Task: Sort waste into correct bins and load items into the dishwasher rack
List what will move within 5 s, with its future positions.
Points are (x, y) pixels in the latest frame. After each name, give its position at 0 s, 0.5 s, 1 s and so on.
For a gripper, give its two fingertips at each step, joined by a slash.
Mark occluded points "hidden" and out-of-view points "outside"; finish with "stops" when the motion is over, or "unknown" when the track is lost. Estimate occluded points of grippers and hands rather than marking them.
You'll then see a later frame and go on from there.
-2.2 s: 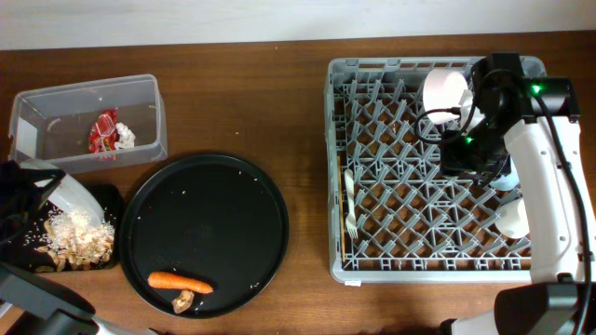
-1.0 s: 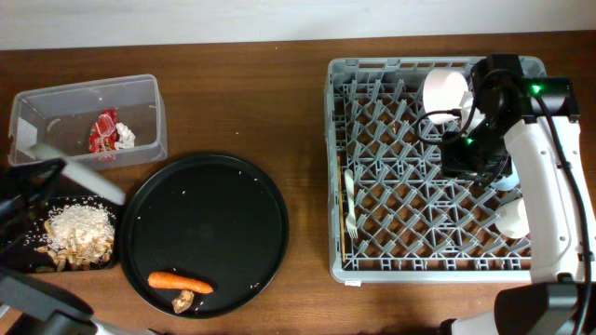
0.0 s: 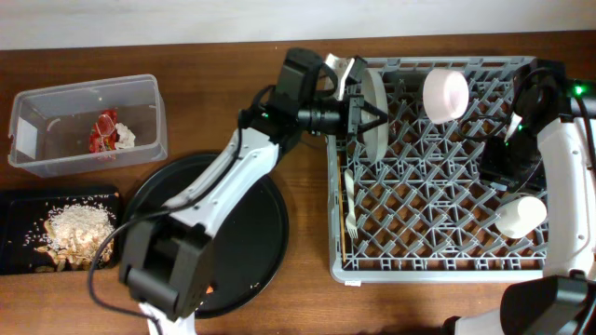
pale grey plate: (374, 115) (349, 121) stops
orange carrot: (179, 282) (179, 282) (179, 282) (179, 282) (185, 266) (169, 252) (101, 225) (75, 249) (70, 254) stops
brown food scrap: hidden (183, 301) (183, 301) (183, 301) (181, 300) (179, 298) (179, 298) (179, 298) (179, 298) (191, 302) (194, 303)
robot's left gripper: (387, 117)/(387, 117) (326, 143)/(341, 136) (182, 183)/(219, 169) (171, 286)/(206, 251) (184, 267)/(192, 259) (185, 264)/(191, 257) (75, 231)/(79, 223) (68, 257)/(76, 236) (135, 252)/(154, 226) (183, 303)/(198, 289) (183, 299)/(201, 284)

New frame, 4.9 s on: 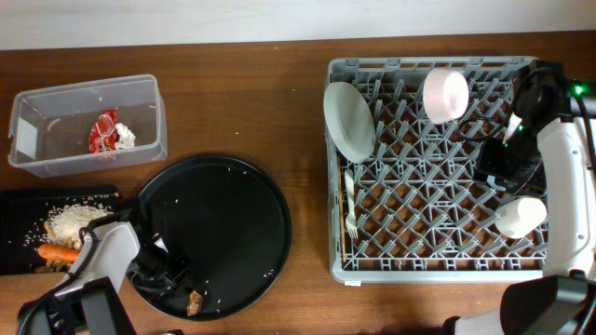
brown food scrap: (194, 303) (197, 304) (200, 304) (201, 295) (155, 257) (88, 221) hidden (68, 235) stops
robot's left gripper: (187, 294)/(193, 288) (194, 301)/(214, 289) (197, 308)/(215, 296) (207, 303)/(208, 303) (170, 213)/(170, 213) (76, 225)/(77, 222) (87, 236)/(93, 228) (155, 214)/(202, 205) (141, 225)/(195, 220) stops
robot's right gripper: (480, 184)/(512, 193) (480, 184)/(512, 193) (480, 184)/(512, 193) (480, 184)/(512, 193) (480, 184)/(512, 193) (480, 184)/(512, 193) (479, 184)/(512, 193) (438, 178)/(481, 188) (444, 215)/(497, 218) (434, 214)/(485, 216) (425, 211)/(481, 198)

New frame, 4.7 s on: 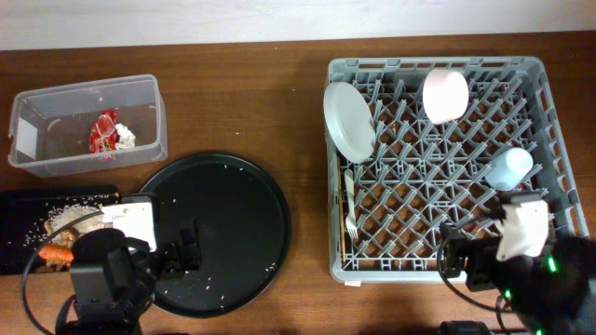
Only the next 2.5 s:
robot's left gripper: (140, 224)/(195, 220) (141, 225)/(195, 221) (141, 225)/(195, 221) (141, 225)/(195, 221) (147, 215)/(199, 213) (149, 214)/(198, 211)
robot's right gripper: (441, 225)/(500, 217) (419, 201)/(474, 190) (416, 206)/(466, 201) stops

